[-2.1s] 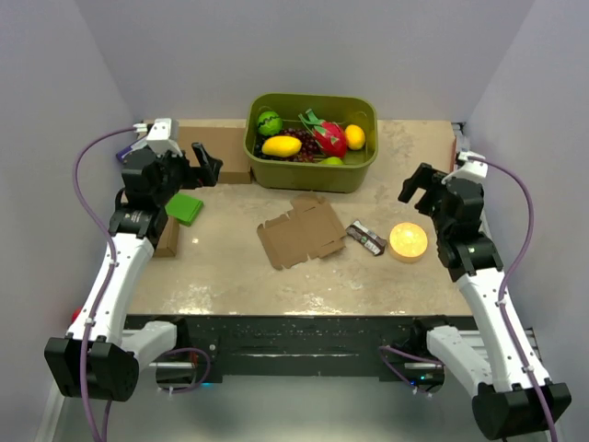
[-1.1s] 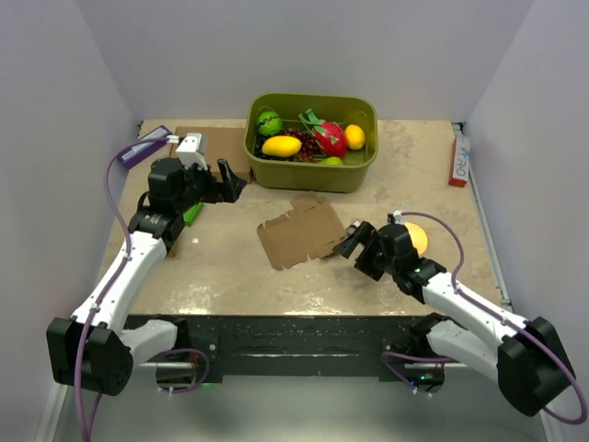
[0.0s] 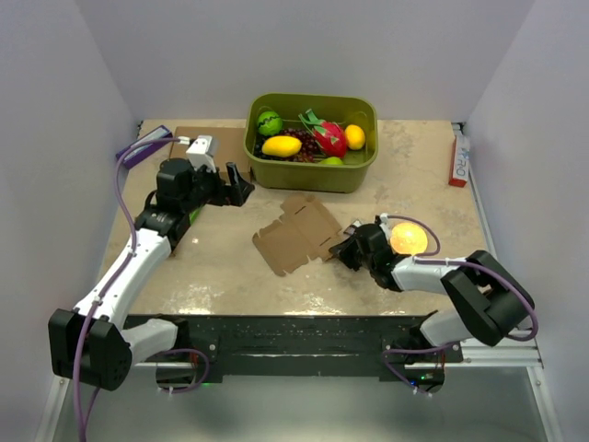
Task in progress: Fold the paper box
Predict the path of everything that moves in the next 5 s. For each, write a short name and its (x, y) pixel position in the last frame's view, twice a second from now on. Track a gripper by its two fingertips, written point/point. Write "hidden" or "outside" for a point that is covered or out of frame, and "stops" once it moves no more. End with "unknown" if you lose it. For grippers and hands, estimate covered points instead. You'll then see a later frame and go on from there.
brown cardboard folding box: (298, 234) (301, 223) (303, 214) (286, 222) (287, 225) (289, 226) (298, 214) (299, 216) (304, 229) (308, 241) (308, 247)
robot's left gripper: (226, 182)/(253, 186) (232, 180)/(258, 188) (231, 166)/(252, 181) (235, 171)/(253, 188) (247, 178)/(258, 199) (259, 192)/(262, 200) (264, 194)/(264, 194) (277, 206)/(277, 206) (283, 216)/(283, 216) (287, 223)/(287, 223) (288, 225)/(288, 225)
robot's right gripper: (331, 249)/(331, 250) (332, 225)/(332, 225) (331, 214)/(332, 214) (325, 219)/(325, 219) (329, 221)/(329, 220) (332, 219)/(332, 219) (337, 212)/(357, 206) (336, 219)/(354, 230) (330, 197)/(340, 210) (327, 192)/(334, 194) (324, 203)/(330, 205)

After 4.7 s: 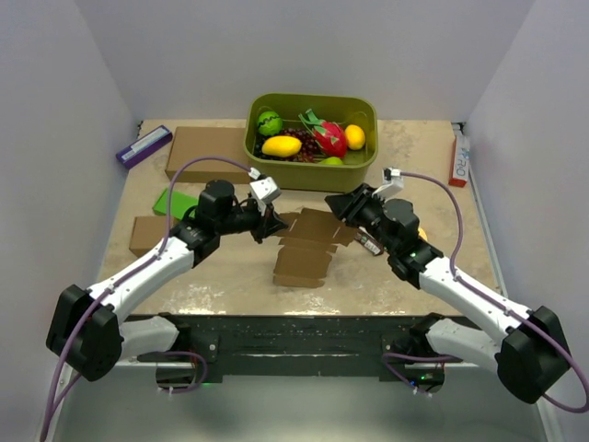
brown cardboard folding box: (309, 245) (306, 248) (304, 251) (307, 256) (307, 258) (308, 259) (308, 260) (310, 261) (313, 261) (328, 265) (338, 268)
robot's left gripper: (288, 224)/(288, 224) (287, 224)/(287, 224) (288, 226)/(288, 226) (291, 229)/(291, 229) (294, 229)/(294, 229) (298, 232)/(298, 232) (299, 233)/(299, 233) (300, 235)/(300, 235) (301, 237)/(301, 237) (292, 229)/(304, 244) (271, 254)/(287, 262)
robot's right gripper: (327, 197)/(333, 199) (324, 211)/(329, 212) (325, 222)/(331, 224) (336, 211)/(354, 222) (322, 225)/(328, 243) (334, 232)/(333, 251) (344, 223)/(339, 242) (341, 230)/(340, 243) (339, 234)/(339, 237) (342, 237)/(342, 237) (341, 240)/(341, 240)

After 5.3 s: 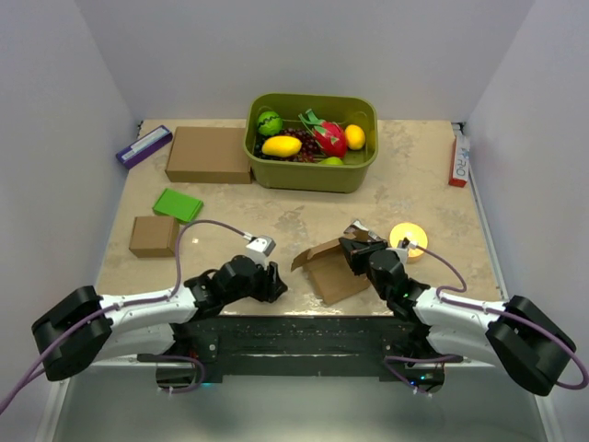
robot's left gripper: (276, 282)/(286, 286) (299, 278)/(302, 279) (305, 268)/(305, 268) (315, 263)/(315, 263) (317, 261)/(317, 261) (304, 269)/(304, 269) (306, 269)/(306, 269) (313, 266)/(313, 266) (317, 265)/(317, 265) (288, 256)/(308, 269) (266, 241)/(290, 248)

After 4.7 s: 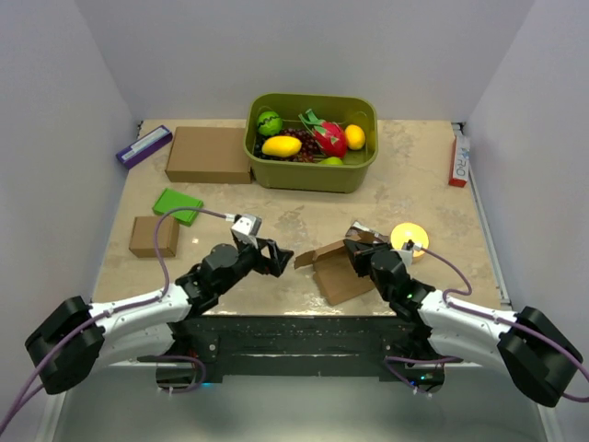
robot's left gripper: (269, 241)/(292, 251) (271, 244)/(292, 251) (289, 256)/(306, 266) (296, 258)/(311, 268) (304, 260)/(316, 270) (308, 257)/(321, 268) (311, 256)/(325, 269) (309, 257)/(325, 271) (310, 257)/(326, 272) (312, 255)/(328, 270) (322, 252)/(331, 260)

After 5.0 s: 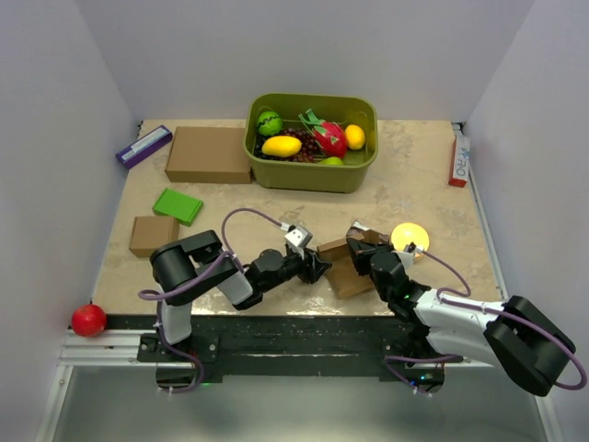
brown cardboard folding box: (351, 264) (350, 268) (349, 273) (349, 274) (349, 274) (349, 274) (350, 274) stops
robot's left gripper: (322, 252)/(331, 260) (323, 249)/(328, 252) (320, 247)/(336, 256) (312, 251)/(332, 269) (298, 256)/(312, 271) (312, 257)/(321, 267) (319, 256)/(326, 262) (322, 253)/(329, 257) (323, 254)/(330, 258) (323, 260)/(332, 265) (324, 260)/(330, 263)

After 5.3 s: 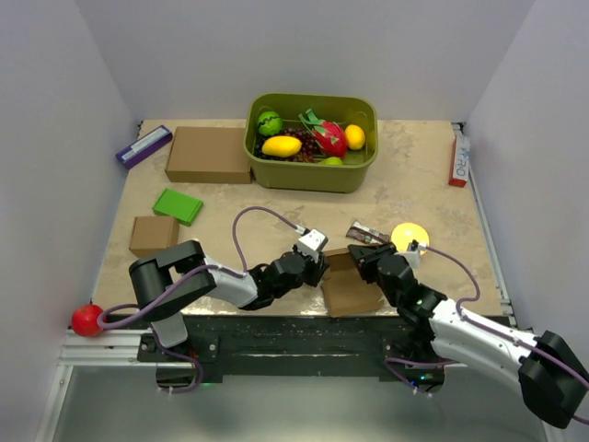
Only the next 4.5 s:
brown cardboard folding box: (352, 280) (351, 279) (351, 279) (347, 281) (341, 284) (337, 287) (335, 287) (340, 287) stops
robot's left gripper: (324, 259)/(329, 262) (322, 257)/(327, 260) (323, 257)/(328, 260) (322, 257)/(326, 260) (318, 259)/(321, 261) (316, 258)/(319, 261) (315, 259)/(318, 261) (316, 261)/(319, 264) (308, 261)/(324, 276) (296, 263)/(311, 277)
robot's right gripper: (350, 246)/(352, 252) (349, 263)/(352, 265) (341, 270)/(341, 270) (327, 272)/(327, 272) (322, 274)/(322, 275) (339, 256)/(346, 269) (343, 257)/(350, 271) (348, 256)/(350, 262) stops

